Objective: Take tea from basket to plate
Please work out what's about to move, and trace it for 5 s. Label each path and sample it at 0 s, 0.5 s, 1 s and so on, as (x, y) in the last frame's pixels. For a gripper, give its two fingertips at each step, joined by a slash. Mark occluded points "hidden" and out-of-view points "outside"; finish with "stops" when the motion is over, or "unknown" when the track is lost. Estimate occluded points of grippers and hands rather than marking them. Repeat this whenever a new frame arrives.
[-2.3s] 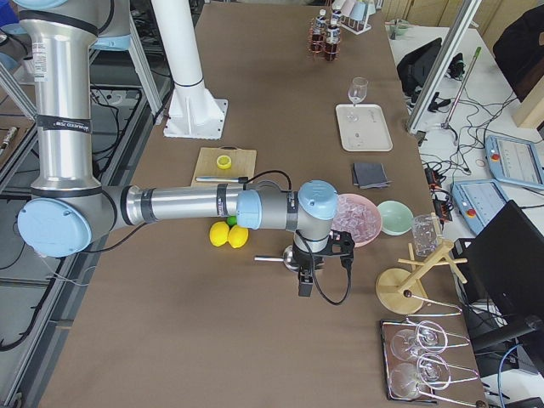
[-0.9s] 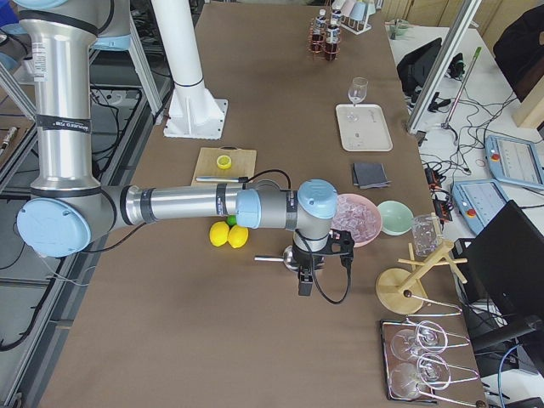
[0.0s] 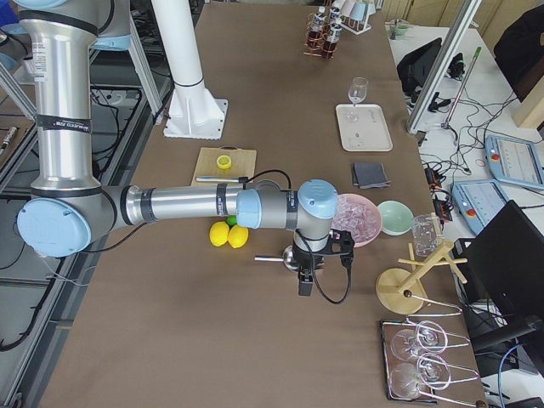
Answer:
copper wire basket: (321, 34) (322, 38) (323, 43) (320, 51) (309, 68) (300, 82) (291, 92) (290, 97) (291, 101) stops
tea bottle with white cap: (332, 39) (333, 44) (335, 48) (334, 57) (325, 75) (316, 90) (306, 101) (303, 106) (301, 109) stops
tea bottle with white cap: (315, 29) (316, 33) (317, 37) (314, 45) (303, 63) (293, 78) (284, 88) hidden hidden hidden hidden
tea bottle with white cap: (332, 23) (332, 26) (333, 30) (330, 37) (319, 54) (310, 68) (303, 79) (301, 84) (301, 87) stops
robot's left gripper: outside outside outside (332, 5)/(327, 6) (322, 22)/(317, 24) (312, 38)/(307, 39) (303, 50)/(298, 51) (300, 53)/(295, 54) (296, 62)/(291, 63) stops
robot's right gripper: (303, 264)/(303, 292) (303, 263)/(303, 292) (304, 261)/(304, 290) (303, 259)/(304, 287) (302, 258)/(303, 287) (308, 232)/(310, 260) (313, 190)/(326, 214) (313, 137)/(328, 157) (303, 106)/(320, 121) (296, 90)/(314, 103) (291, 89)/(310, 99)

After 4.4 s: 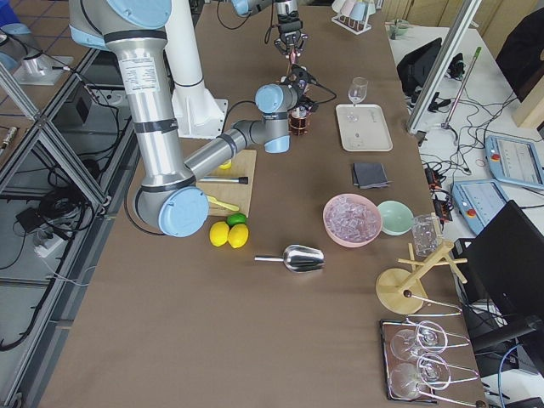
tea bottle with white cap: (299, 111) (299, 111) (299, 111) (299, 111) (301, 107) (303, 101) (306, 94) (316, 88) (330, 84) (346, 93) (362, 103)
robot's right gripper: (296, 90)/(314, 104) (292, 89)/(310, 98) (289, 88)/(306, 97) (289, 90)/(305, 98) (293, 89)/(307, 95) (299, 90)/(305, 93) (305, 75)/(311, 77) (318, 58)/(325, 61) (333, 57)/(340, 60) (355, 73)/(362, 77) (375, 81)/(381, 85)

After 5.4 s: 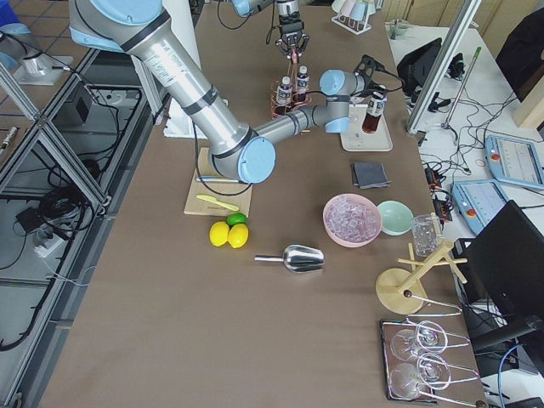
copper wire basket: (292, 101) (293, 96) (304, 84) (315, 71) (324, 58) (322, 45) (321, 33) (320, 25) (323, 29) stops
tea bottle with white cap: (374, 110) (372, 117) (372, 119) stops
tea bottle with white cap: (283, 99) (285, 96) (296, 82) (307, 67) (316, 53) (314, 41) (313, 30) (313, 22) (316, 25) stops
tea bottle with white cap: (301, 88) (303, 87) (312, 73) (322, 58) (329, 43) (328, 32) (326, 20) (326, 13) (330, 17) (334, 21) (333, 23)
robot's left gripper: (295, 64)/(291, 65) (300, 59)/(295, 60) (307, 50)/(302, 52) (318, 34)/(314, 35) (328, 10)/(323, 11) outside outside outside outside outside outside
robot's right gripper: (381, 90)/(387, 94) (379, 96)/(385, 100) (377, 99)/(382, 103) (373, 99)/(384, 107) (371, 88)/(385, 100) (362, 82)/(376, 95) (346, 90)/(359, 104) (345, 129)/(357, 142) (336, 178)/(343, 198) (318, 230)/(317, 257) (304, 255)/(302, 284)

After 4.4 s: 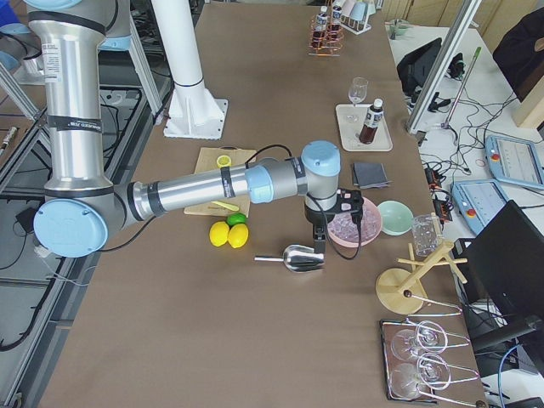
robot's right gripper: (319, 225)/(320, 251) (305, 254)/(303, 283) (303, 255)/(301, 284) (305, 250)/(303, 280) (307, 249)/(305, 278) (307, 248)/(305, 277) (309, 245)/(307, 275) (307, 245)/(306, 275) stops

